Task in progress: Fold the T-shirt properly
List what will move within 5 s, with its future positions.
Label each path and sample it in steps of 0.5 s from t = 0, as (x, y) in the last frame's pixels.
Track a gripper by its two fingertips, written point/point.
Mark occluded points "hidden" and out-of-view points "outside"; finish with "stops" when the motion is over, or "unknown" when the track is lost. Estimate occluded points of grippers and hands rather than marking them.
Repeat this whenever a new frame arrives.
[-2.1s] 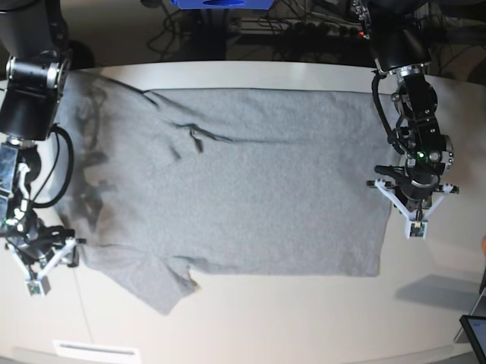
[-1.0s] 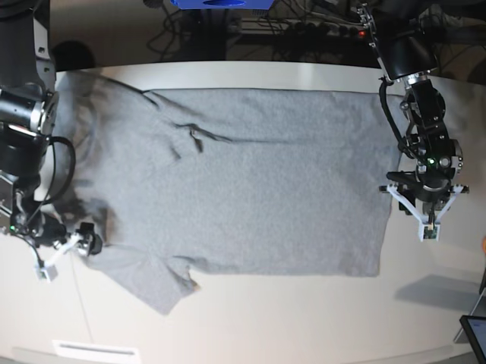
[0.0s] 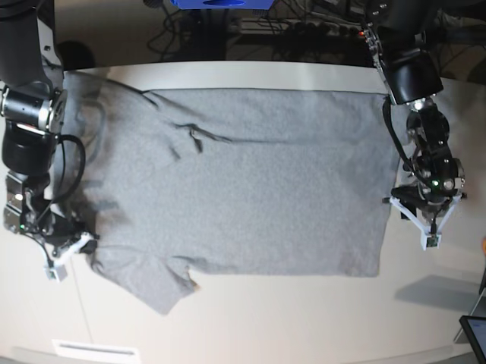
robot's left gripper: (419, 208)/(405, 209) (415, 241)/(384, 252) (411, 245)/(383, 262) (390, 242)/(360, 253) (379, 246)/(354, 255) (370, 247)/(363, 250) (371, 248)/(370, 249) (372, 262)/(371, 263) (374, 240)/(373, 240) (381, 240)/(380, 239) (384, 233)/(382, 232)
robot's right gripper: (93, 249)/(92, 249) (92, 248)/(91, 248) (91, 248)/(91, 248) (85, 243)/(84, 243) (83, 244)/(82, 244) (84, 244)/(83, 244) (84, 244)/(83, 244) (82, 254)/(81, 253) (80, 245)/(79, 245) (85, 241)/(84, 241) (81, 252)/(80, 252)

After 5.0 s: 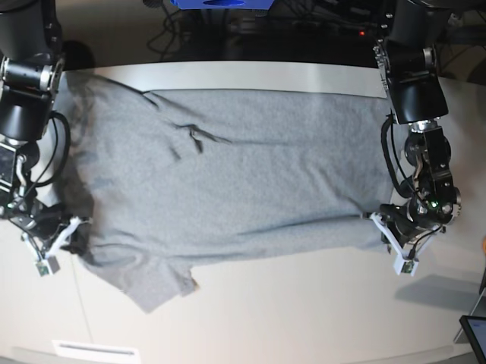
grey T-shirt: (214, 174) (213, 170) (212, 165) (212, 159) (212, 153) stops
robot's left gripper: (384, 233)/(382, 232) (388, 229)/(387, 229) (394, 224)/(393, 224) (392, 201)/(390, 201) (389, 180)/(388, 180) (388, 170)/(386, 169) (412, 170)/(392, 160) (427, 184)/(405, 174) (455, 210)/(430, 203) (457, 203)/(432, 197) (456, 203)/(432, 196)
robot's right gripper: (81, 252)/(80, 252) (78, 237)/(77, 237) (66, 240)/(65, 240) (63, 225)/(62, 225) (65, 202)/(64, 202) (65, 199)/(64, 199) (69, 196)/(60, 198) (44, 200)/(20, 200) (88, 252)/(56, 263) (128, 259)/(100, 266) (147, 256)/(120, 260)

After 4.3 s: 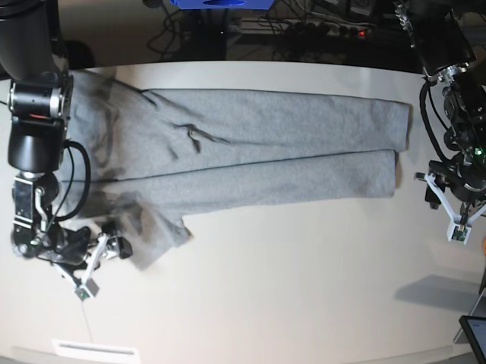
robot's left gripper: (457, 204)/(432, 198) (456, 203)/(432, 196) (455, 198)/(430, 191) (455, 199)/(430, 192) (455, 199)/(430, 192) (454, 199)/(429, 192) (453, 200)/(429, 193) (453, 199)/(428, 192) (452, 200)/(427, 193) (446, 190)/(422, 184) (447, 192)/(423, 186)
robot's right gripper: (125, 255)/(96, 264) (136, 260)/(108, 263) (148, 253)/(121, 256) (157, 252)/(130, 255) (150, 248)/(148, 249) (148, 244)/(147, 244) (143, 239)/(142, 239) (139, 221)/(138, 222) (117, 193)/(116, 193) (106, 167)/(105, 168) (106, 146)/(106, 147)

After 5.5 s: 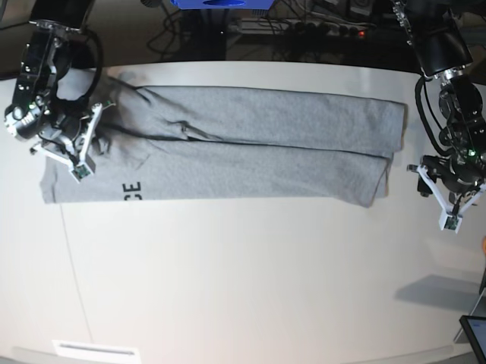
robot's left gripper: (446, 192)/(423, 186) (446, 192)/(422, 186) (420, 210)/(396, 200) (393, 216)/(370, 209) (387, 214)/(366, 213) (376, 207)/(356, 207) (371, 207)/(352, 210) (359, 213)/(343, 214) (368, 206)/(354, 207) (361, 205)/(360, 205) (376, 208)/(375, 208)
robot's right gripper: (92, 138)/(91, 138) (111, 121)/(93, 129) (87, 125)/(64, 130) (72, 141)/(49, 144) (74, 141)/(51, 143) (74, 136)/(52, 138) stops

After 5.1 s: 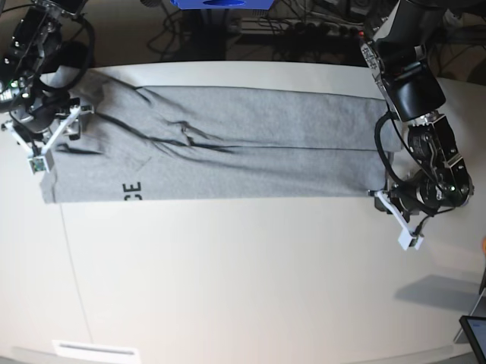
grey T-shirt: (215, 142) (215, 142) (215, 142) (215, 142) (215, 142) (215, 142) (215, 142) (215, 142) (215, 142) (215, 142) (211, 151)
robot's left gripper: (376, 201)/(375, 201) (376, 175)/(375, 174) (383, 146)/(382, 146) (380, 136)/(379, 135) (383, 133)/(382, 132) (374, 146)/(362, 135) (370, 159)/(354, 146) (361, 158)/(344, 145) (345, 147)/(343, 145) (326, 141)/(324, 140) (326, 156)/(324, 155)
robot's right gripper: (75, 135)/(52, 138) (75, 135)/(52, 138) (75, 135)/(52, 138) (80, 135)/(57, 137) (80, 137)/(57, 139) (79, 139)/(56, 141) (79, 146)/(56, 148) (87, 139)/(64, 146) (89, 135)/(69, 141) (98, 138)/(96, 138) (92, 135)/(90, 135)

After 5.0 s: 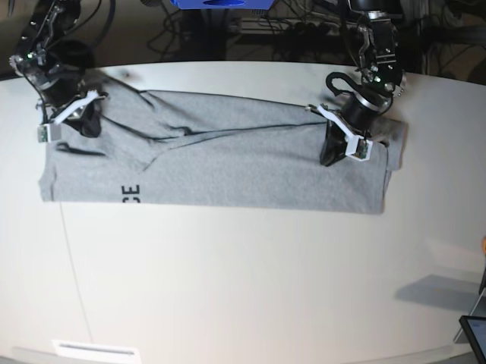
grey T-shirt: (211, 151) (213, 164) (216, 177) (216, 183) stops
robot's left gripper: (326, 156)/(324, 155) (326, 168)/(324, 167) (329, 184)/(327, 184) (362, 186)/(359, 185) (432, 168)/(408, 167) (449, 162)/(429, 165) (446, 166)/(425, 173) (420, 186)/(399, 192) (401, 186)/(382, 191) (393, 188)/(373, 193) (383, 192)/(362, 197)
robot's right gripper: (92, 135)/(90, 135) (98, 162)/(96, 162) (100, 181)/(98, 181) (88, 187)/(81, 188) (141, 182)/(134, 186) (162, 161)/(139, 174) (164, 158)/(142, 169) stops

